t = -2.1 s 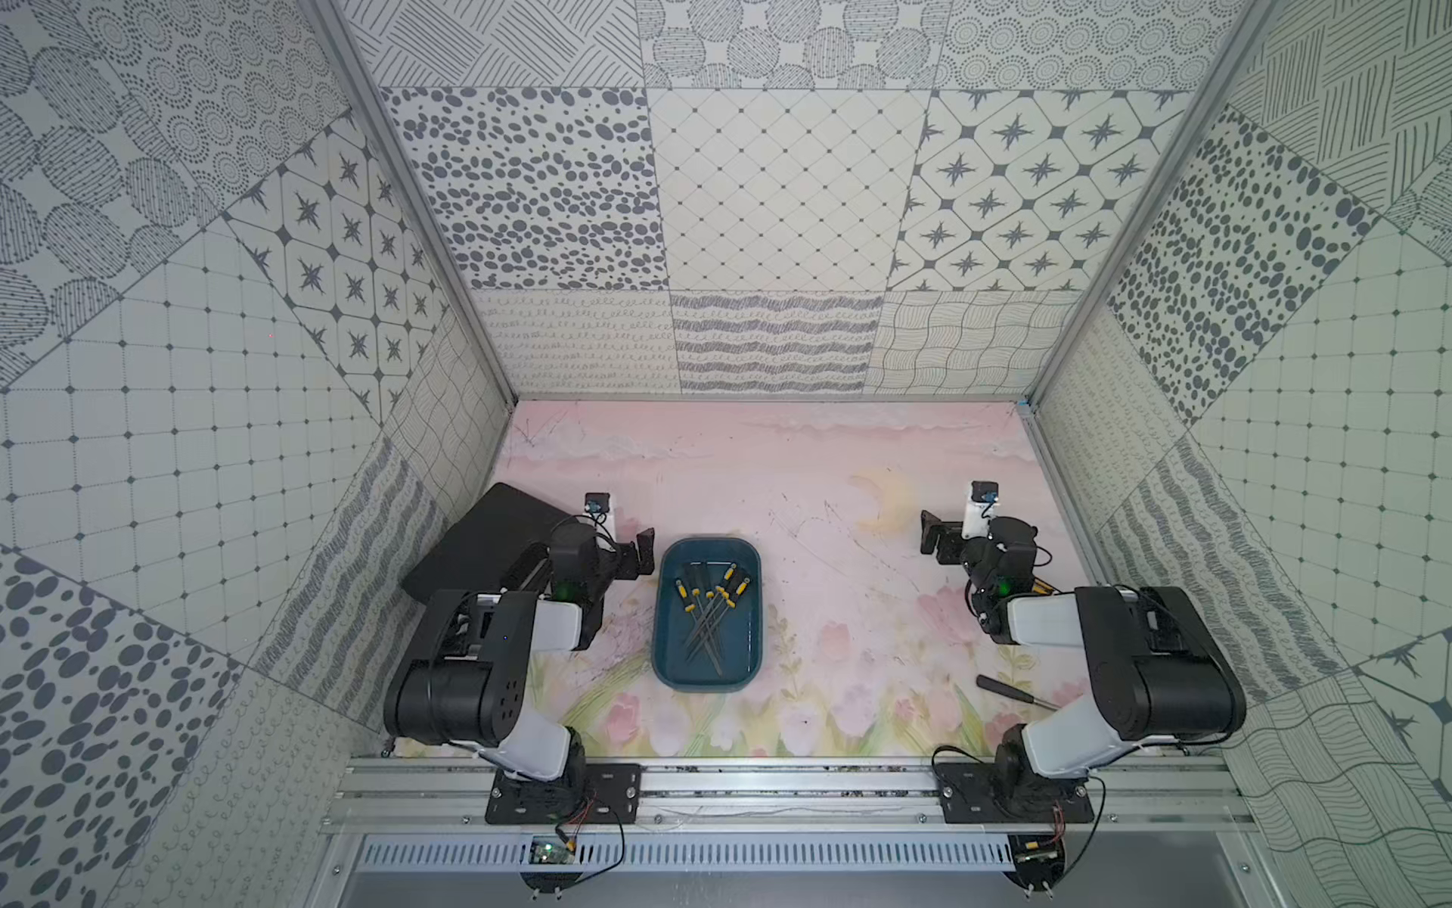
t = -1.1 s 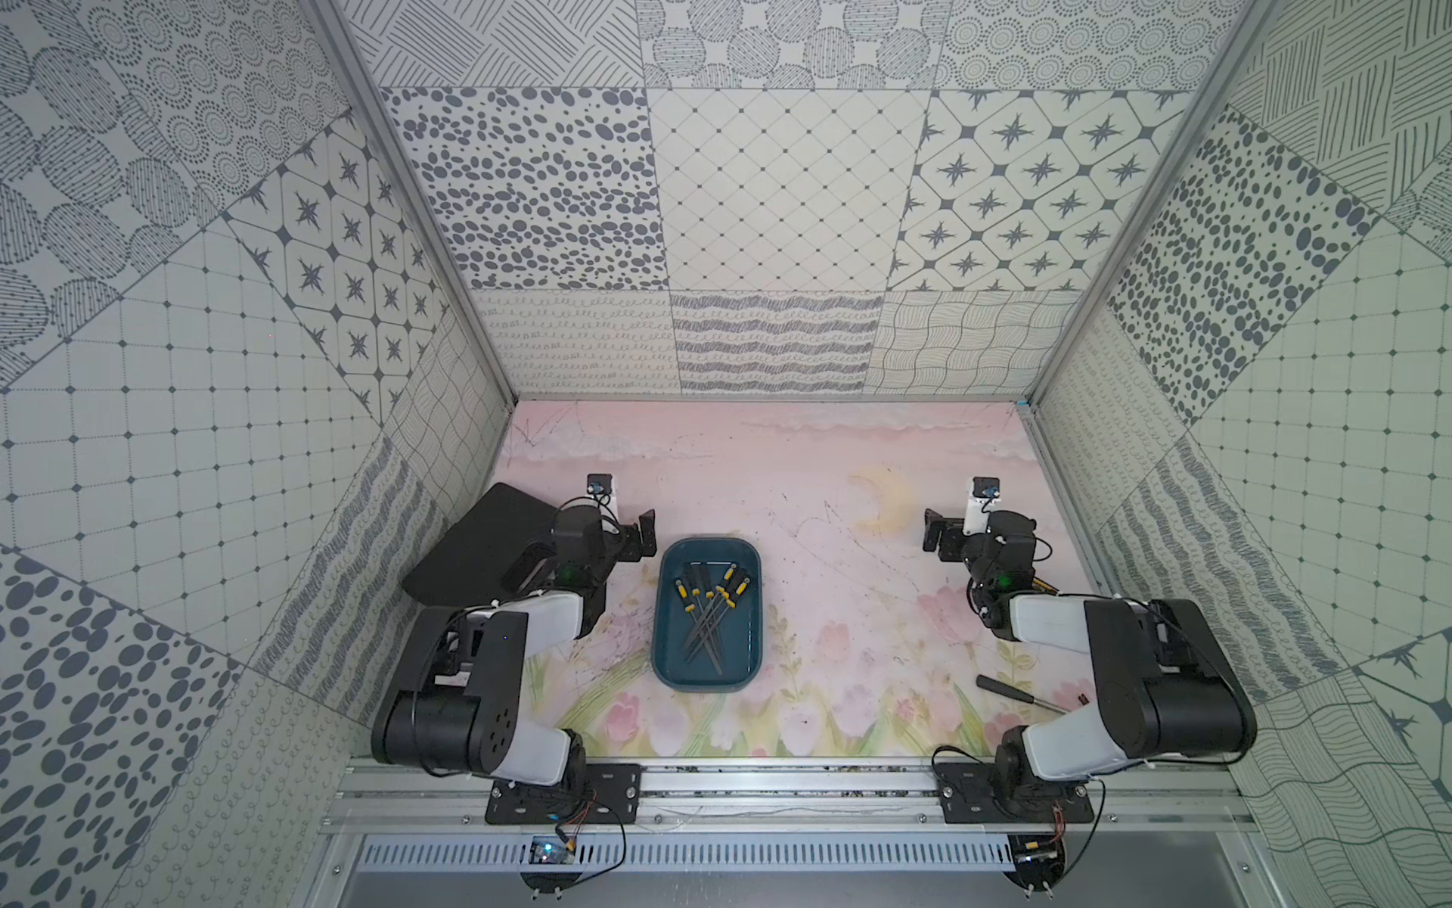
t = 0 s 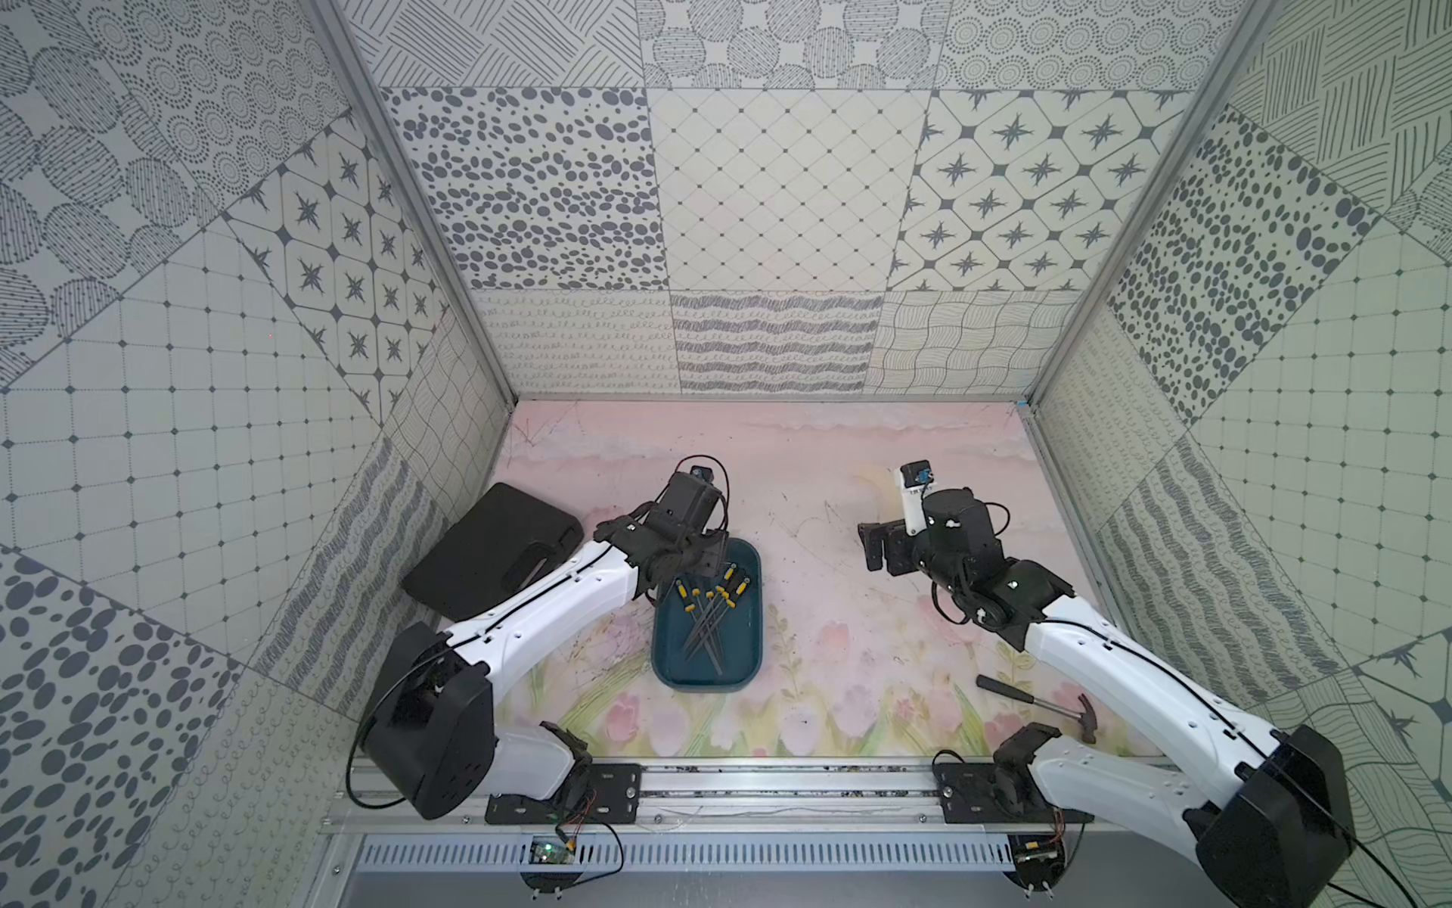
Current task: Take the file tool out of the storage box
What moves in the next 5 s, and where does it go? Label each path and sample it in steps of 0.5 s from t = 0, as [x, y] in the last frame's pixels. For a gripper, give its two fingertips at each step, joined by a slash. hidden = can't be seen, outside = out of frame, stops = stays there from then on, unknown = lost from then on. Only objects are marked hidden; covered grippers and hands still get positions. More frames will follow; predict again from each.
file with yellow-black handle: [708, 611] [708, 611] [710, 613] [712, 613] [712, 613] [711, 613] [707, 611] [718, 602] [735, 590] [766, 557] [776, 545]
left gripper: [724, 552]/[712, 581] [728, 577]/[702, 590] [735, 581]/[710, 588] [737, 577]/[717, 584] [736, 577]/[717, 582] [727, 577]/[712, 579] [719, 577]/[710, 577] [729, 553]/[725, 557] [747, 520]/[744, 531] [770, 495]/[770, 506] [778, 481]/[778, 490]
right gripper: [860, 527]/[869, 567] [853, 542]/[865, 582] [853, 545]/[864, 586] [853, 545]/[864, 586] [853, 547]/[864, 587] [853, 547]/[864, 588] [850, 550]/[863, 591] [824, 568]/[829, 597] [789, 590]/[785, 604] [779, 585]/[775, 603] [769, 581]/[767, 592]

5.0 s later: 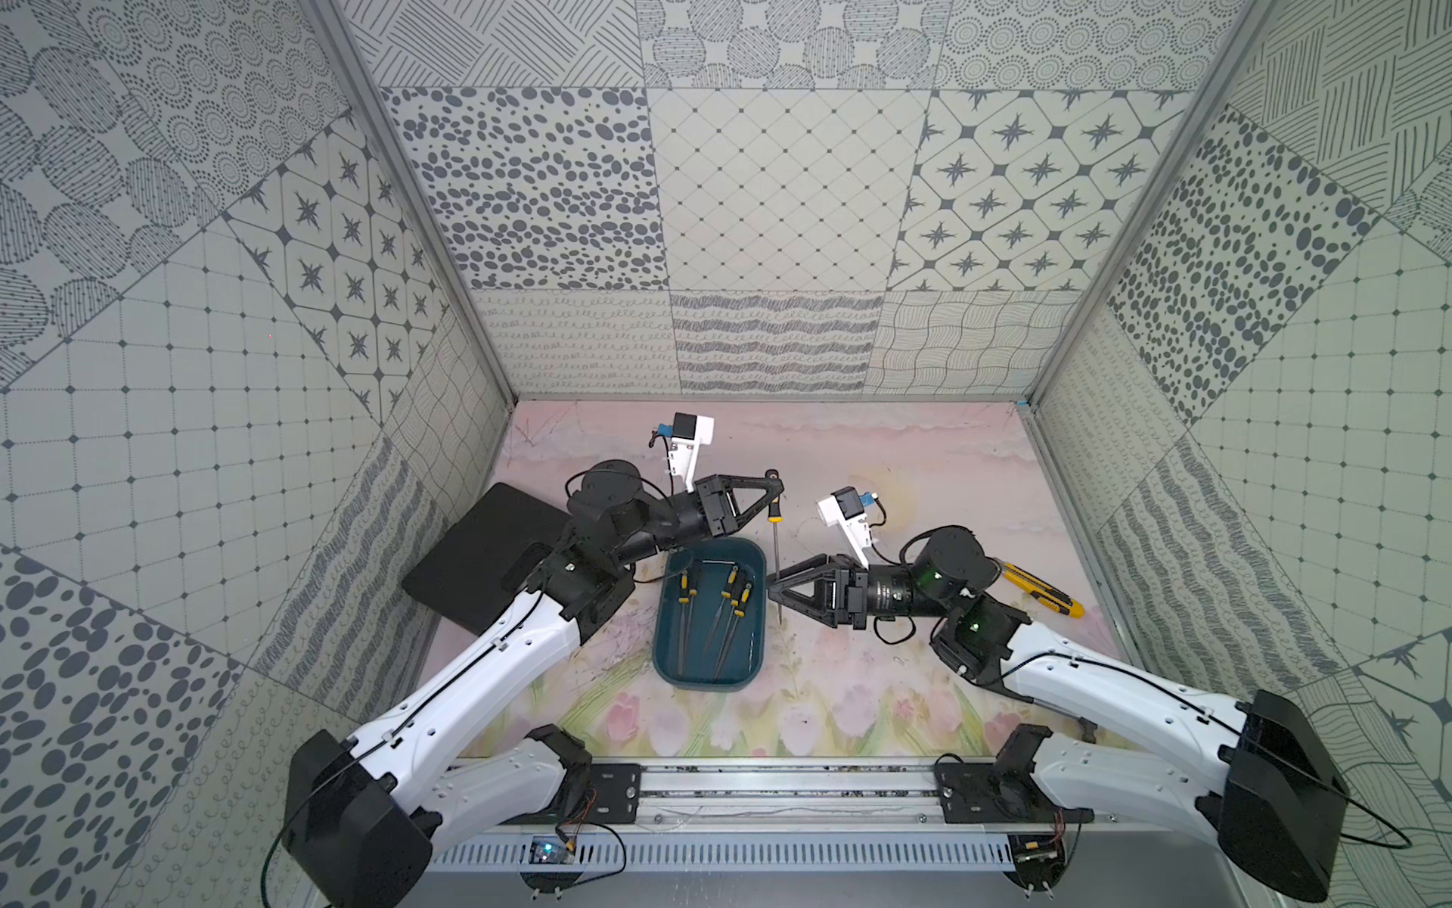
file with yellow-black handle: [776, 545] [771, 539] [777, 533] [787, 527] [868, 527] [899, 546] [899, 559] stops
left gripper: [778, 481]/[778, 490] [771, 476]/[771, 485] [772, 467]/[771, 476] [776, 457]/[773, 466] [757, 484]/[753, 495] [739, 539]/[736, 561] [737, 559]/[735, 585] [738, 570]/[735, 598] [735, 569]/[731, 599] [727, 563]/[722, 593] [724, 571]/[695, 580]
right gripper: [769, 581]/[767, 592] [771, 581]/[770, 591] [778, 576]/[778, 584] [787, 568]/[787, 575] [868, 559]/[870, 570] [895, 567]/[903, 570] [896, 580]/[905, 580] [895, 588]/[908, 588] [892, 583]/[911, 585] [892, 568]/[910, 575] [862, 553]/[876, 580]

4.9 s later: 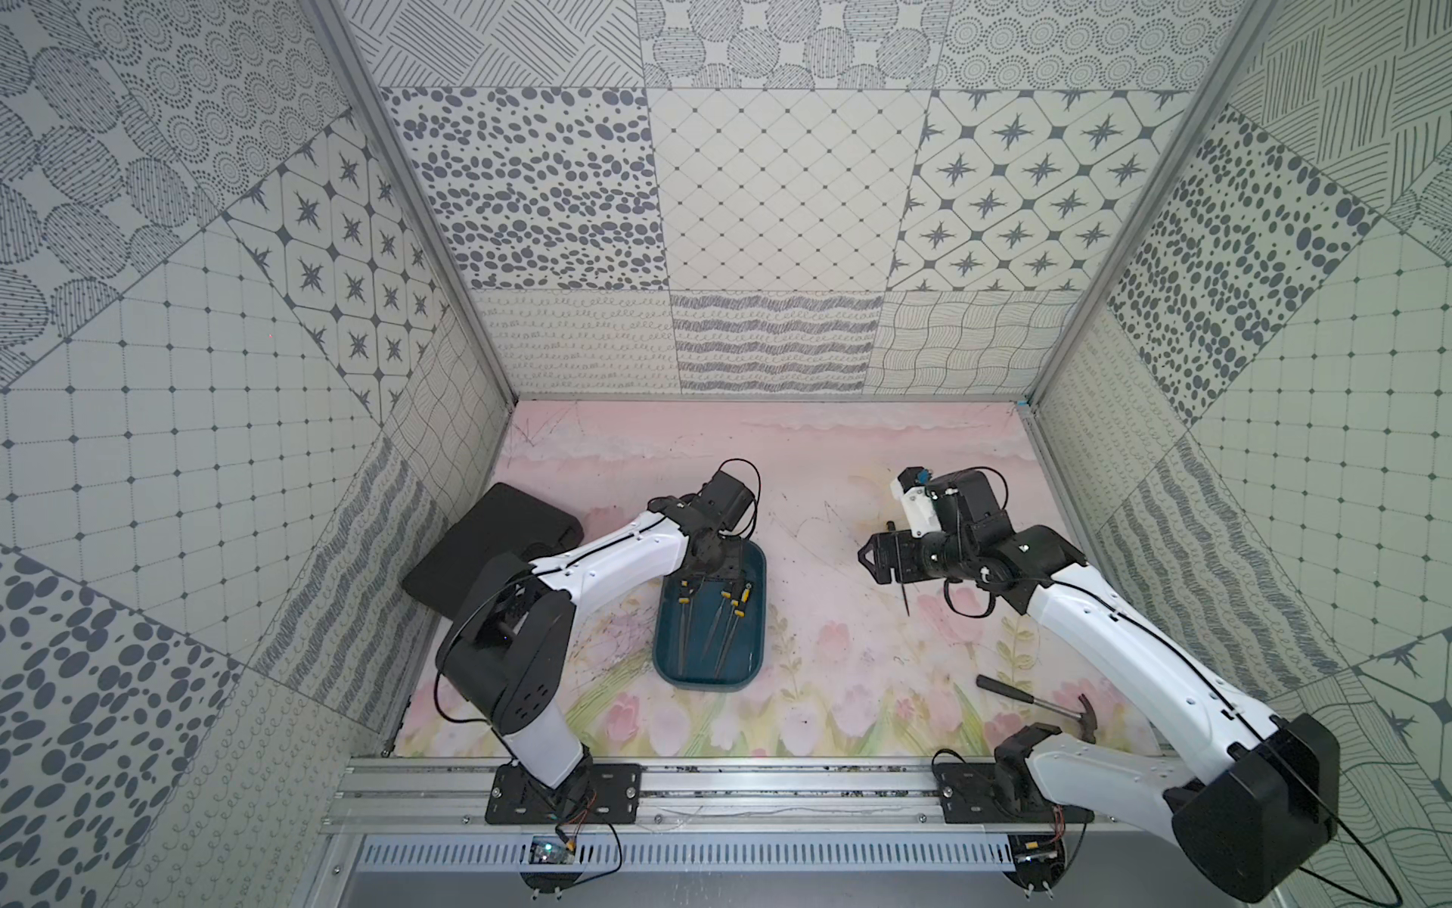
file with yellow-black handle: [685, 617] [685, 617] [685, 617] [699, 615] [728, 586] [765, 563] [774, 565] [776, 567] [778, 565] [835, 518] [883, 540]
left gripper: [726, 572]/[697, 581] [710, 567]/[687, 570] [701, 570]/[690, 570] [706, 570]/[697, 570] [731, 524]/[724, 531] [758, 488]/[755, 499] [767, 488]/[765, 499] [765, 488]/[762, 499] [767, 480]/[764, 491] [785, 438]/[780, 449] [763, 522]/[762, 544]
right gripper: [862, 552]/[876, 579] [860, 558]/[876, 588] [858, 558]/[874, 588] [851, 567]/[871, 597] [808, 590]/[808, 602] [785, 581]/[780, 599] [776, 588]/[776, 602] [778, 592]/[778, 602] [780, 590]/[780, 599] [833, 543]/[835, 552] [879, 565]/[887, 568]

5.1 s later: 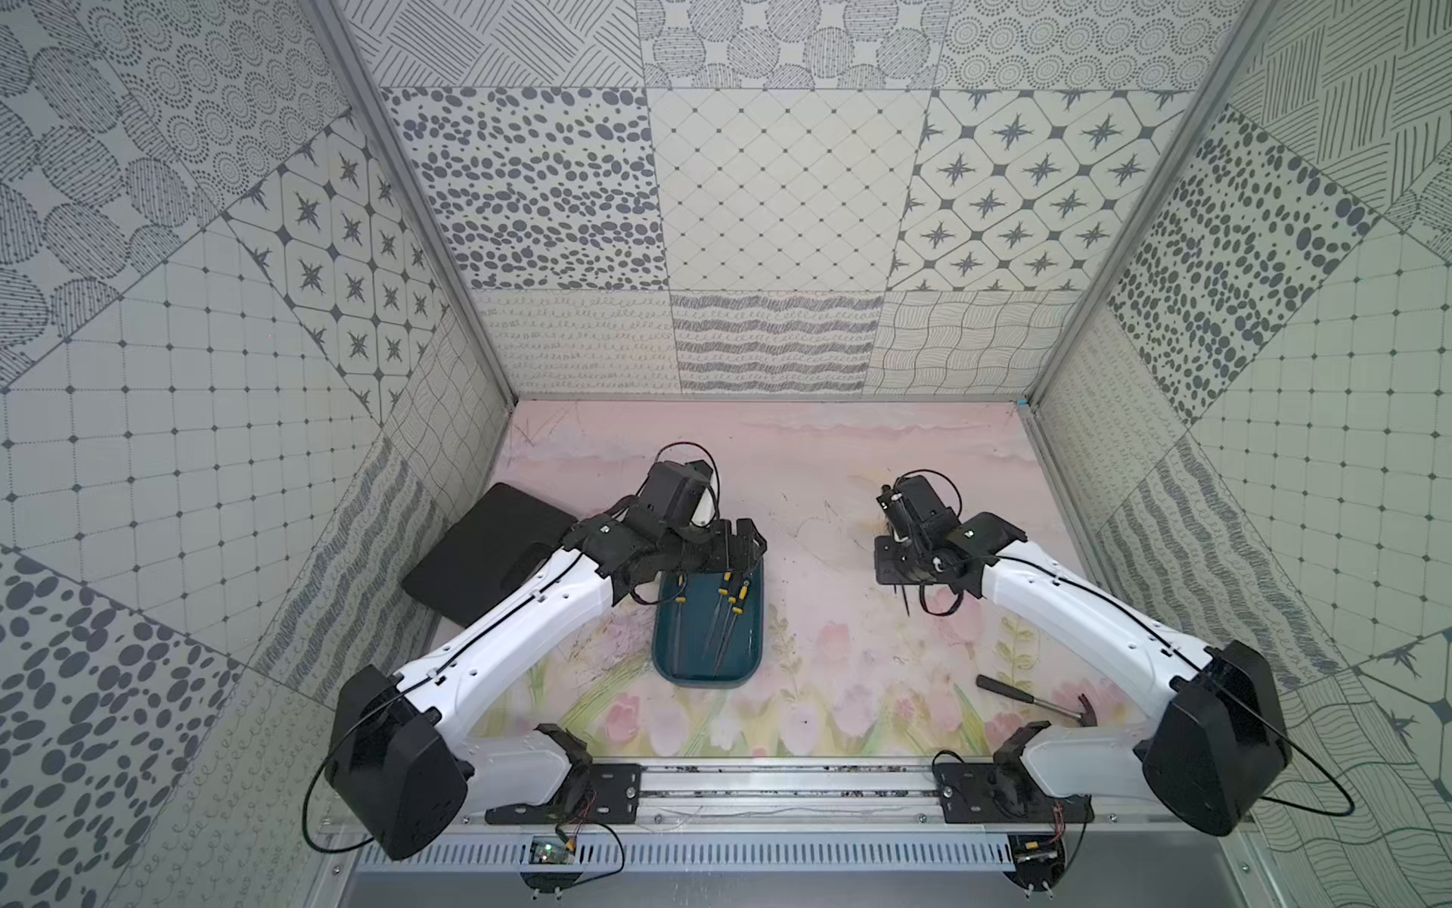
left gripper: [760, 533]/[760, 556] [752, 566]/[748, 598] [746, 570]/[744, 604] [747, 570]/[744, 604] [749, 570]/[746, 604] [751, 570]/[749, 604] [752, 570]/[749, 604] [753, 570]/[749, 604] [751, 571]/[742, 600] [746, 574]/[724, 589] [739, 575]/[717, 582]
right gripper: [885, 567]/[894, 570] [880, 575]/[889, 575] [876, 579]/[885, 579] [878, 584]/[887, 584] [878, 586]/[887, 586] [878, 588]/[889, 588] [876, 590]/[893, 590] [875, 591]/[896, 591] [870, 584]/[893, 591] [860, 560]/[878, 585] [852, 561]/[871, 591]

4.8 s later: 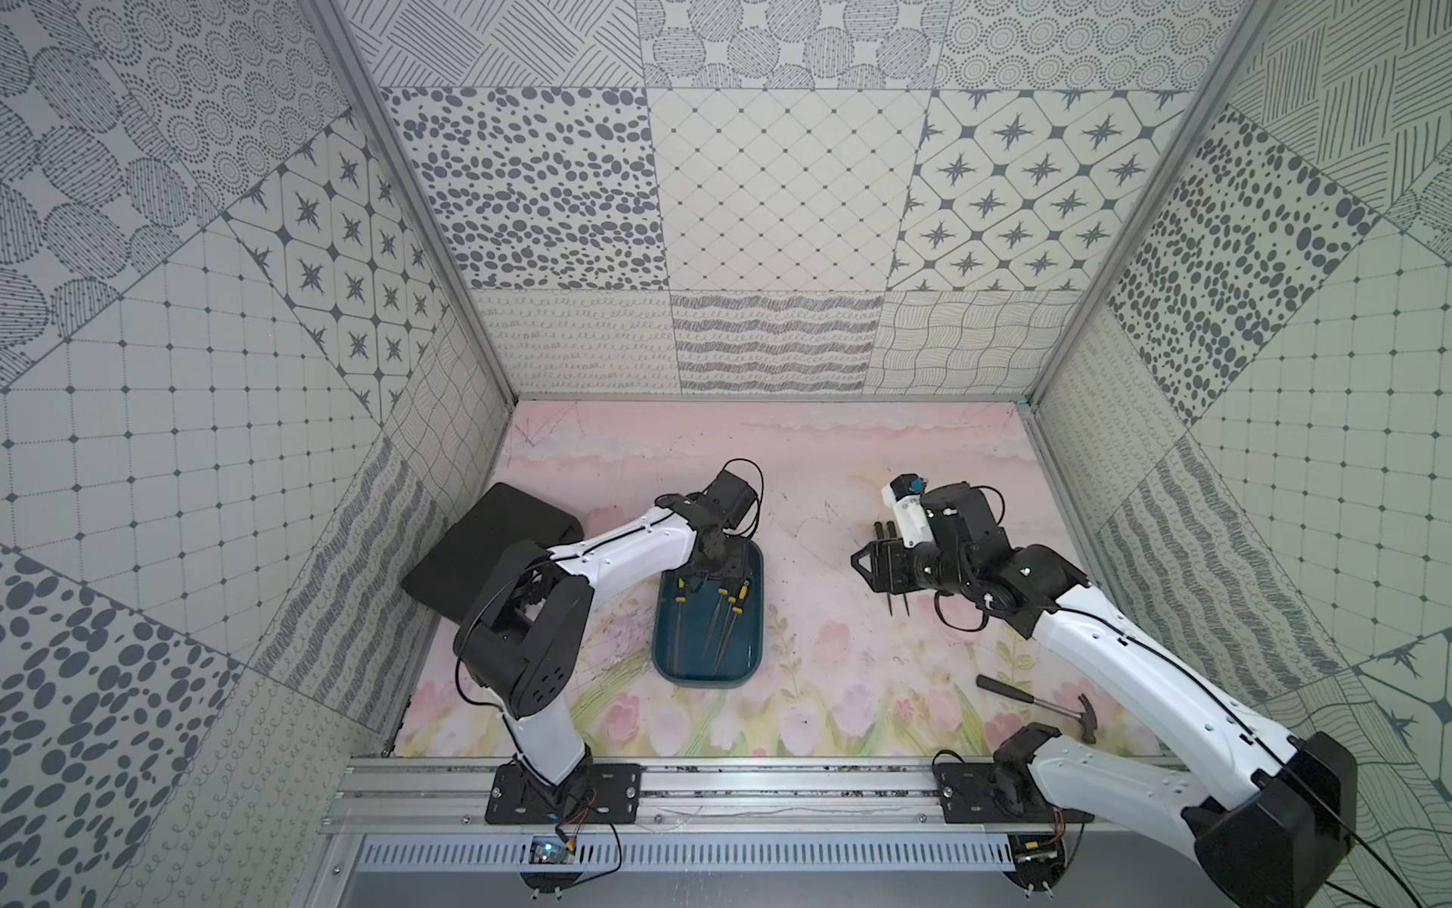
file with yellow-black handle: [719, 608] [721, 610] [716, 611] [710, 609] [721, 602] [732, 596] [737, 593] [737, 590] [745, 574] [816, 564] [869, 563]
left gripper: [742, 574]/[717, 583] [735, 576]/[717, 580] [726, 578]/[715, 579] [717, 571]/[708, 571] [717, 560]/[709, 564] [720, 550]/[714, 557] [723, 541]/[717, 550] [724, 536]/[717, 551] [738, 502]/[735, 526] [734, 510]/[731, 538] [728, 524]/[723, 554]
right gripper: [853, 558]/[871, 588] [851, 564]/[871, 595] [849, 565]/[871, 597] [835, 577]/[851, 600] [792, 590]/[799, 609] [757, 601]/[760, 618] [742, 610]/[746, 624] [746, 613]/[748, 620] [758, 607]/[760, 614] [819, 600]/[825, 603] [865, 597]/[874, 597]

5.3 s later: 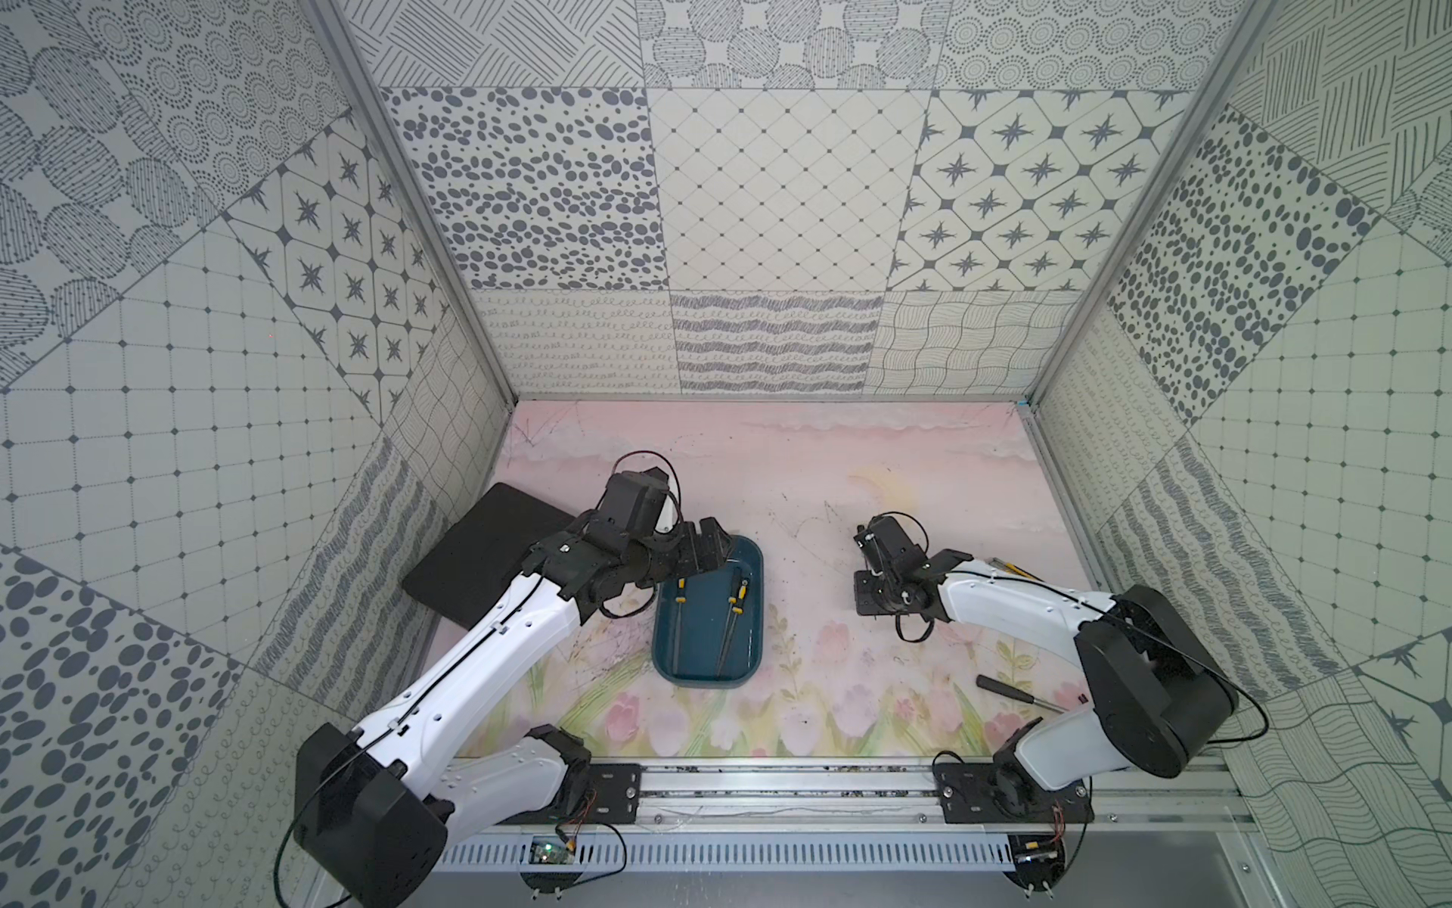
left gripper: [724, 531]/[719, 561] [721, 534]/[719, 564] [721, 536]/[719, 566] [721, 538]/[719, 568] [722, 540]/[719, 570] [724, 544]/[720, 574] [725, 562]/[690, 574] [715, 573]/[676, 576] [696, 579]/[675, 579] [696, 584]/[684, 584] [706, 592]/[697, 592]
right gripper: [867, 602]/[876, 602] [868, 600]/[877, 600] [866, 597]/[876, 597] [864, 597]/[878, 597] [862, 596]/[883, 597] [863, 587]/[884, 592] [845, 567]/[866, 592] [837, 563]/[859, 595] stops

